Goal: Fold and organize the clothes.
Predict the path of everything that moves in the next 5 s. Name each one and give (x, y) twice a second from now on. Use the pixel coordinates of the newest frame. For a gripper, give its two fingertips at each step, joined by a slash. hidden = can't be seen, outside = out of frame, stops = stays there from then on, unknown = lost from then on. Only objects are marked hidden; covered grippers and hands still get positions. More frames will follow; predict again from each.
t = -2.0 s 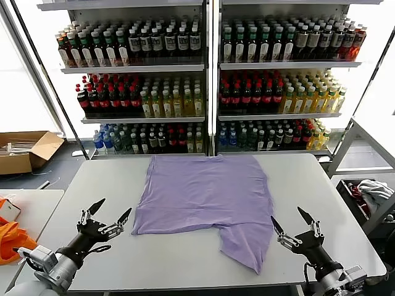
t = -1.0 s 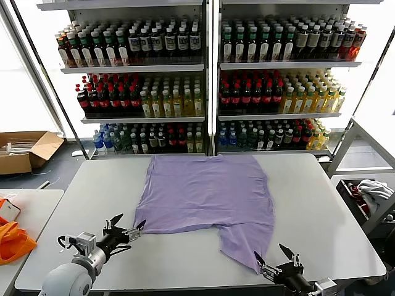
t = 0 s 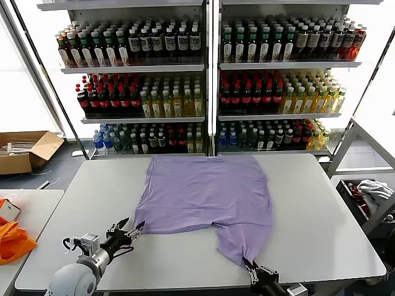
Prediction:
purple T-shirt: (207, 200) (208, 200) (208, 202) (207, 207) (207, 219) (207, 218) (207, 210) (206, 205) stops
robot's left gripper: (133, 220)/(146, 222) (143, 228)/(145, 228) (142, 228)/(143, 228) (137, 231)/(139, 232) (129, 248)/(131, 249) (133, 238)/(134, 238) (138, 213)/(139, 214) (137, 209)/(139, 209) (133, 206)/(136, 207) (124, 211)/(141, 213) (125, 217)/(146, 220)
robot's right gripper: (243, 265)/(242, 266) (243, 265)/(242, 266) (243, 252)/(241, 253) (257, 264)/(255, 265) (274, 265)/(272, 266) (271, 241)/(269, 242) (264, 214)/(262, 214) (255, 197)/(254, 198) (257, 193)/(251, 196) (281, 202)/(261, 207) (278, 227)/(255, 230)

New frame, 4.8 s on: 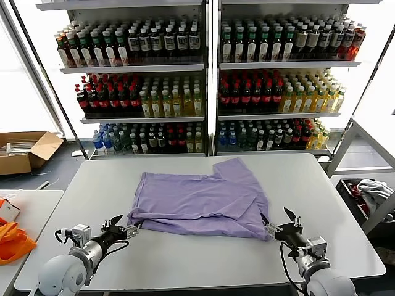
purple T-shirt: (204, 203) (204, 203) (204, 205) (203, 213) (203, 221) (203, 228) (203, 231) stops
robot's left gripper: (125, 216)/(146, 219) (125, 219)/(145, 221) (133, 223)/(142, 224) (136, 229)/(137, 230) (133, 243)/(134, 243) (124, 257)/(126, 258) (107, 243)/(123, 249) (119, 220)/(140, 231) (131, 207)/(149, 217) (132, 200)/(150, 207) (129, 194)/(146, 200)
robot's right gripper: (282, 219)/(259, 223) (269, 233)/(254, 235) (261, 236)/(260, 236) (265, 238)/(264, 238) (270, 248)/(269, 248) (272, 263)/(270, 264) (289, 233)/(273, 238) (288, 192)/(266, 202) (264, 178)/(248, 189) (253, 174)/(237, 181) (243, 173)/(228, 180)

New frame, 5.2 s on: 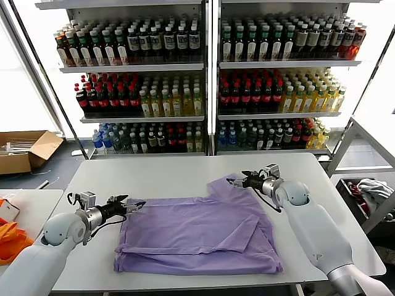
purple T-shirt: (202, 233) (202, 233) (202, 234) (201, 234) (201, 232) (201, 240) (201, 247) stops
robot's left gripper: (130, 197)/(147, 202) (129, 203)/(145, 208) (136, 206)/(143, 208) (139, 207)/(140, 207) (137, 199)/(138, 199) (136, 210)/(137, 210) (130, 234)/(131, 234) (118, 231)/(130, 236) (109, 229)/(132, 234) (108, 243)/(133, 242) (118, 252)/(137, 250)
robot's right gripper: (241, 176)/(226, 182) (235, 182)/(223, 186) (226, 187)/(224, 188) (225, 184)/(224, 185) (235, 180)/(234, 181) (251, 204)/(250, 205) (257, 233)/(256, 233) (268, 229)/(261, 232) (310, 205)/(288, 209) (323, 202)/(298, 206) (327, 200)/(301, 204)

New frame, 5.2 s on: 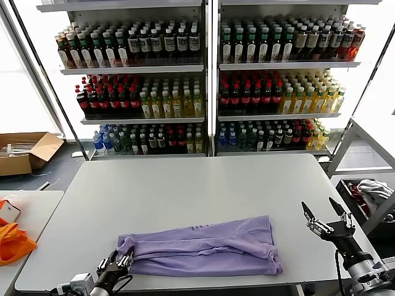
purple T-shirt: (202, 250) (168, 244) (135, 238) (122, 236) (137, 240) (148, 242) (151, 241) stops
robot's left gripper: (123, 253)/(136, 252) (118, 245)/(120, 245) (51, 209)/(53, 209) (77, 190)/(79, 190) (135, 219)/(137, 219) (164, 223)/(165, 223) (163, 218)/(173, 218) (131, 209)/(156, 208) (101, 216)/(125, 214) (112, 230)/(131, 228) (127, 233)/(131, 233)
robot's right gripper: (327, 199)/(301, 203) (325, 197)/(299, 201) (320, 197)/(295, 201) (318, 200)/(293, 204) (317, 201)/(292, 206) (314, 203)/(288, 208) (308, 204)/(283, 210) (306, 205)/(281, 211) (307, 205)/(282, 211) (308, 203)/(283, 209) (310, 203)/(284, 209)

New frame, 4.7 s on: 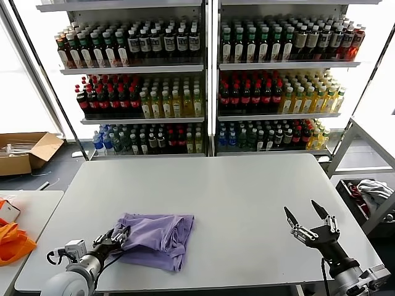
purple T-shirt: (152, 241) (152, 240) (128, 231) (104, 221) (137, 223) (170, 220) (183, 218) (183, 219) (197, 220) (220, 218) (230, 215)
robot's left gripper: (119, 232)/(132, 231) (124, 231)/(126, 231) (63, 221)/(65, 220) (58, 201)/(60, 200) (175, 215)/(177, 215) (207, 205)/(214, 201) (175, 190)/(189, 181) (144, 187)/(158, 177) (140, 188)/(153, 177) (138, 189)/(152, 178) (138, 191)/(152, 180)
robot's right gripper: (309, 203)/(284, 209) (312, 202)/(286, 208) (309, 201)/(283, 207) (310, 203)/(284, 209) (317, 210)/(290, 215) (301, 216)/(276, 220) (248, 223)/(227, 225) (216, 225)/(204, 224) (214, 227)/(212, 227) (251, 216)/(249, 217) (271, 197)/(260, 200)

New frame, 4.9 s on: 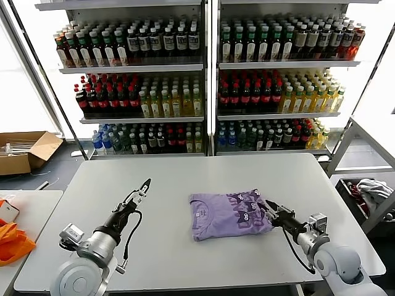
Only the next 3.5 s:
robot's left gripper: (138, 190)/(151, 179) (142, 195)/(156, 185) (141, 199)/(155, 189) (142, 197)/(157, 187) (134, 198)/(149, 188) (126, 196)/(141, 186) (104, 196)/(124, 191) (68, 187)/(94, 187)
robot's right gripper: (266, 202)/(258, 205) (265, 188)/(245, 193) (255, 206)/(234, 210) (238, 195)/(216, 201) (236, 210)/(214, 217) (285, 183)/(260, 187) (343, 195)/(314, 196) (362, 211)/(332, 210)

